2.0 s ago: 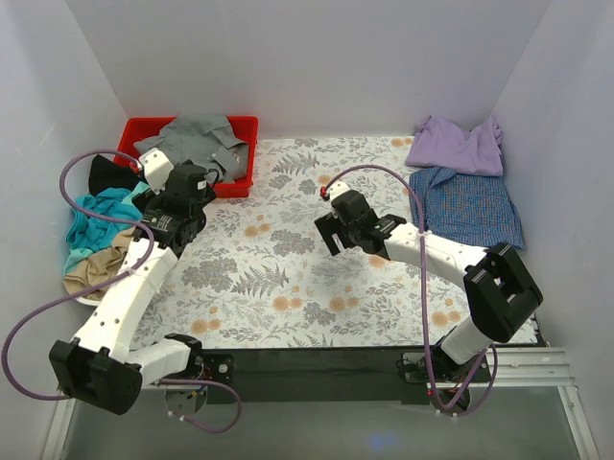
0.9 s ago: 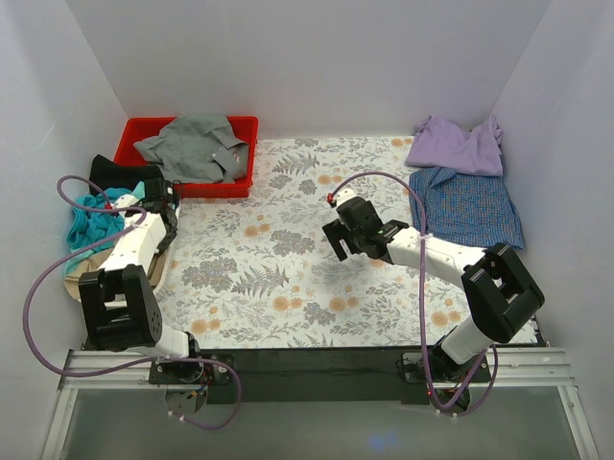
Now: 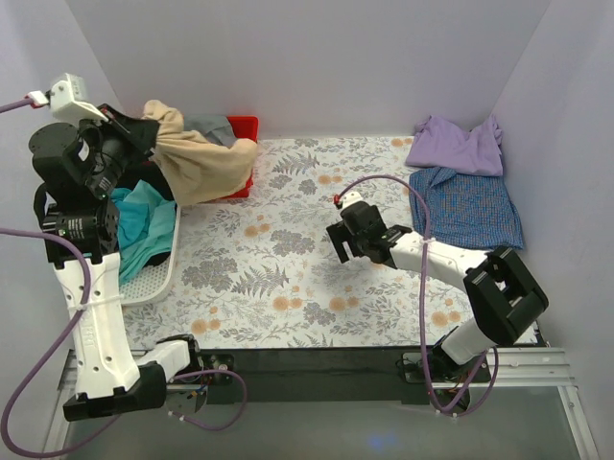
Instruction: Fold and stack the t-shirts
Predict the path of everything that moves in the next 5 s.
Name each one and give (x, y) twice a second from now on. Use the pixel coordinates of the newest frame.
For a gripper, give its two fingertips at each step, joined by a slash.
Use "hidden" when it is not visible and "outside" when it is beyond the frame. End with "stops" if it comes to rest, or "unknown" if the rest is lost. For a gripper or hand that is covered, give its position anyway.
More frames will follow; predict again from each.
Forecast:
tan t-shirt: (199, 161) (271, 267) (292, 278) (295, 277) (295, 277) (302, 270) (333, 248) (346, 239) (349, 235) (323, 179) (344, 259)
robot's left gripper: (155, 121)/(157, 120) (308, 243)/(309, 243) (311, 238)/(338, 240) (245, 230)/(275, 220) (249, 231)/(279, 221) (251, 235)/(280, 225) (255, 234)/(284, 224) (274, 248)/(300, 240) (295, 247)/(297, 247) (237, 141)/(239, 140) (232, 277)/(258, 265)
robot's right gripper: (344, 248)/(371, 235) (365, 213)/(400, 207) (378, 214)/(413, 211) (315, 223)/(341, 212) (295, 230)/(316, 219) (319, 214)/(319, 214) (397, 172)/(397, 172) (429, 194)/(429, 194) (427, 193)/(427, 193) (457, 161)/(457, 161) (445, 233)/(452, 234)

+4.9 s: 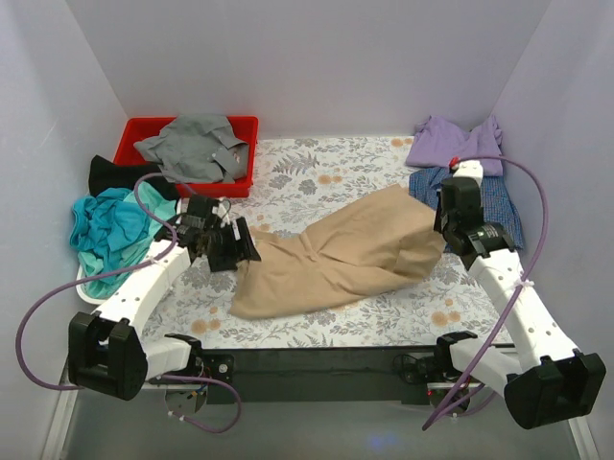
tan t-shirt: (343, 259) (344, 261) (345, 263) (345, 263) (345, 263) (345, 263) (347, 257) (347, 267) (337, 282) stops
robot's left gripper: (239, 265)/(260, 256) (241, 240)/(267, 229) (253, 250)/(275, 240) (267, 259)/(281, 255) (256, 239)/(281, 232) (260, 253)/(280, 247) (282, 228)/(283, 227) (273, 322)/(276, 321) (252, 288)/(283, 277) (259, 295)/(290, 285) (256, 278)/(286, 269)
robot's right gripper: (450, 215)/(450, 215) (429, 218)/(441, 219) (419, 214)/(430, 214) (417, 216)/(429, 217) (414, 222)/(425, 222) (412, 223)/(423, 224) (412, 223)/(423, 224) (409, 229)/(420, 230) (409, 232)/(420, 232) (404, 224)/(415, 224) (401, 226)/(412, 226)

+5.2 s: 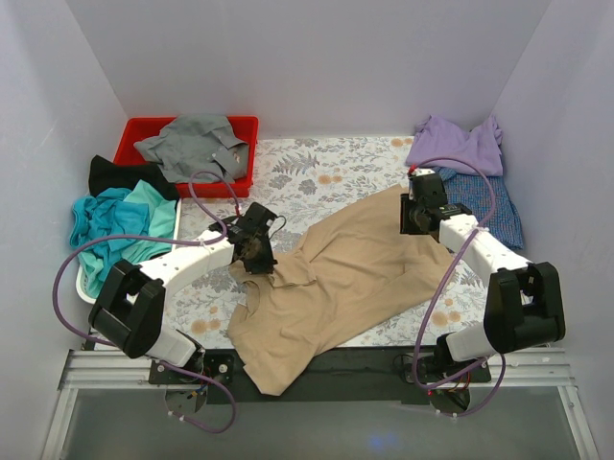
tan t-shirt: (336, 284) (335, 282) (335, 281) (335, 281) (335, 281) (333, 278) (330, 263) (330, 244) (331, 233) (331, 237) (331, 241)
robot's left gripper: (270, 271)/(272, 270) (265, 241)/(267, 240) (252, 233)/(254, 232) (251, 234)/(252, 233) (252, 234)/(253, 233) (249, 217)/(251, 216) (256, 175)/(258, 174) (262, 134)/(263, 134) (275, 155)/(276, 154) (269, 176)/(270, 175) (263, 217)/(264, 216)
robot's right gripper: (404, 227)/(414, 227) (408, 202)/(420, 203) (387, 185)/(400, 186) (391, 180)/(400, 181) (392, 186)/(403, 186) (403, 197)/(403, 197) (439, 169)/(439, 169) (448, 166)/(448, 166) (441, 161)/(441, 161) (443, 169)/(443, 169) (448, 197)/(448, 197)

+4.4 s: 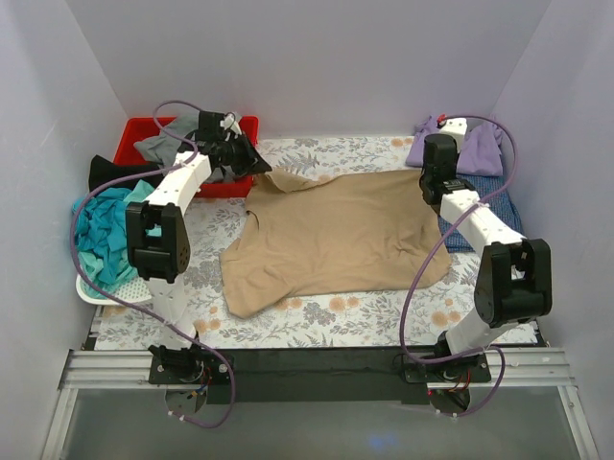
tan t-shirt: (331, 237) (331, 241) (331, 245) (331, 248) (331, 248) (332, 246) (343, 240) (345, 238) (344, 239) (340, 242) (340, 242)
robot's left gripper: (271, 169)/(272, 168) (263, 207)/(265, 206) (249, 228)/(250, 227) (239, 212)/(240, 211) (242, 226)/(243, 225) (250, 204)/(251, 203) (255, 204)/(256, 203) (261, 202)/(261, 201) (263, 208)/(264, 207) (260, 219)/(261, 218) (253, 212)/(261, 205)
robot's right gripper: (443, 164)/(443, 164) (447, 196)/(447, 196) (453, 202)/(453, 202) (451, 205)/(451, 205) (451, 212)/(451, 212) (456, 184)/(456, 184) (473, 166)/(473, 166) (442, 159)/(442, 159) (451, 185)/(451, 185) (453, 208)/(453, 208) (447, 203)/(464, 207)

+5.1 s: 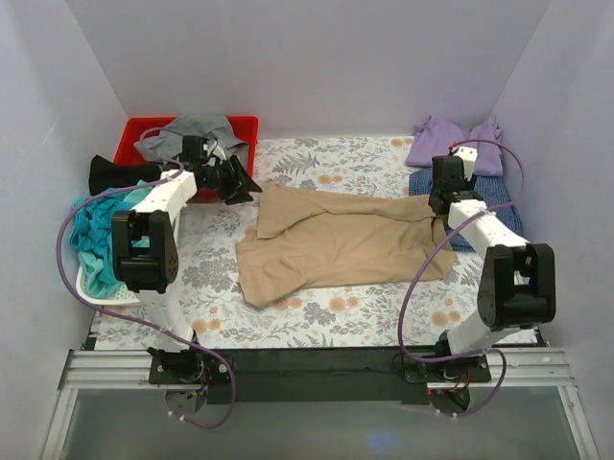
tan t-shirt: (340, 242) (340, 242) (340, 242) (340, 242) (340, 242) (340, 242) (340, 242) (340, 242) (349, 225) (359, 206) (359, 223)
robot's left gripper: (254, 199)/(262, 191) (267, 189)/(274, 182) (279, 190)/(291, 187) (269, 170)/(282, 169) (260, 174)/(273, 174) (265, 184)/(272, 185) (270, 186)/(272, 186) (269, 186)/(270, 186) (269, 176)/(271, 176) (258, 147)/(261, 146) (238, 149)/(240, 149)
robot's right gripper: (445, 199)/(462, 203) (441, 198)/(456, 203) (440, 196)/(455, 202) (435, 197)/(450, 202) (436, 201)/(451, 206) (442, 203)/(457, 208) (437, 203)/(452, 208) (429, 207)/(429, 207) (440, 191)/(440, 191) (473, 169)/(473, 169) (506, 165)/(506, 165)

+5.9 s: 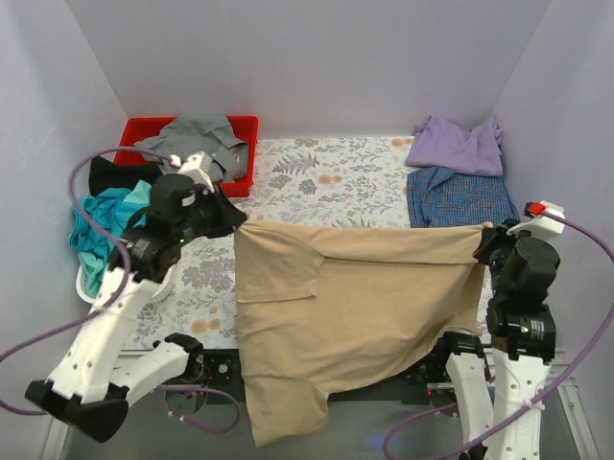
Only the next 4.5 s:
tan t-shirt: (345, 309) (354, 283) (358, 258) (358, 251) (358, 252) (358, 252) (358, 252) (358, 252) (356, 256) (355, 259)
robot's left gripper: (243, 215)/(245, 214) (265, 189)/(267, 188) (271, 174)/(273, 174) (266, 173)/(273, 172) (284, 182)/(290, 181) (266, 251)/(272, 249) (261, 299)/(269, 297) (271, 294)/(278, 292) (266, 304)/(273, 301) (244, 315)/(252, 312)
robot's right gripper: (489, 228)/(489, 228) (468, 219)/(468, 219) (463, 184)/(463, 184) (450, 177)/(480, 185) (447, 182)/(476, 191) (441, 246)/(470, 261) (436, 265)/(463, 284) (431, 259)/(458, 275) (422, 271)/(451, 283) (388, 294)/(419, 300)

